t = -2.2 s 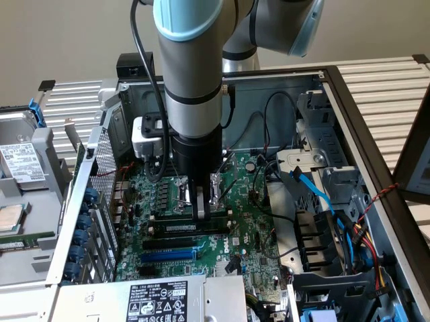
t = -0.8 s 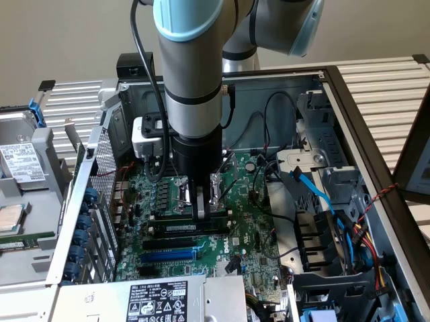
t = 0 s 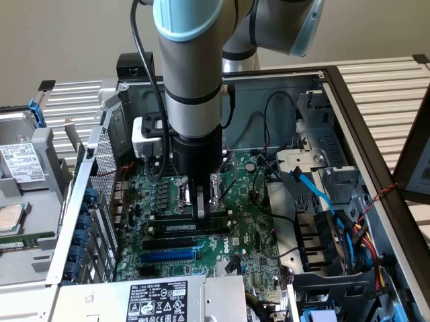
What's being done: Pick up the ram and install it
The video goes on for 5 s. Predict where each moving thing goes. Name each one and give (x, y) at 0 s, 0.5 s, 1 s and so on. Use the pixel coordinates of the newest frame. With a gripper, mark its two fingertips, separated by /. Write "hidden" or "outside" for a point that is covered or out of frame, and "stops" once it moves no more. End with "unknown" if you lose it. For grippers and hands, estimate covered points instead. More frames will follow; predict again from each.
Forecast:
black robot gripper: (202, 228)/(202, 225) (202, 228)/(202, 225) (202, 227)/(202, 224) (202, 227)/(202, 224) (202, 227)/(202, 224) (201, 223)/(201, 219) (201, 218)/(201, 214) (201, 217)/(201, 213) stops

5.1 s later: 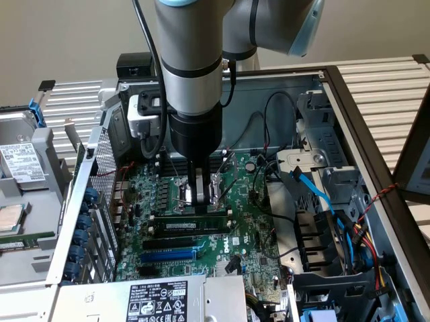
black robot gripper: (201, 214)/(201, 212) (201, 214)/(201, 212) (201, 214)/(200, 212) (201, 214)/(200, 212) (201, 214)/(200, 212) (203, 214)/(201, 212) (207, 215)/(206, 213) (208, 216)/(207, 214) stops

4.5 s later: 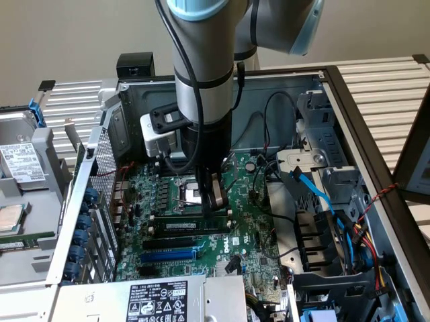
black robot gripper: (209, 219)/(208, 217) (209, 220)/(208, 218) (209, 220)/(208, 218) (209, 221)/(208, 219) (209, 221)/(208, 219) (208, 220)/(206, 218) (204, 218)/(203, 216) (199, 211)/(198, 209) (189, 211)/(188, 209) (180, 214)/(178, 212) (178, 215)/(177, 213)

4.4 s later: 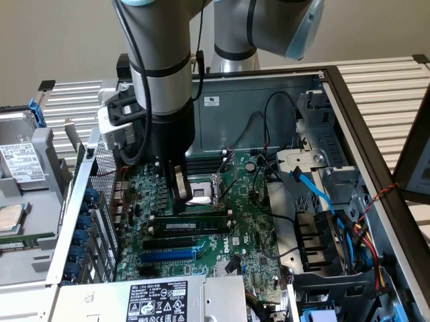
black robot gripper: (180, 213)/(179, 211) (179, 215)/(177, 213) (177, 216)/(176, 214) stops

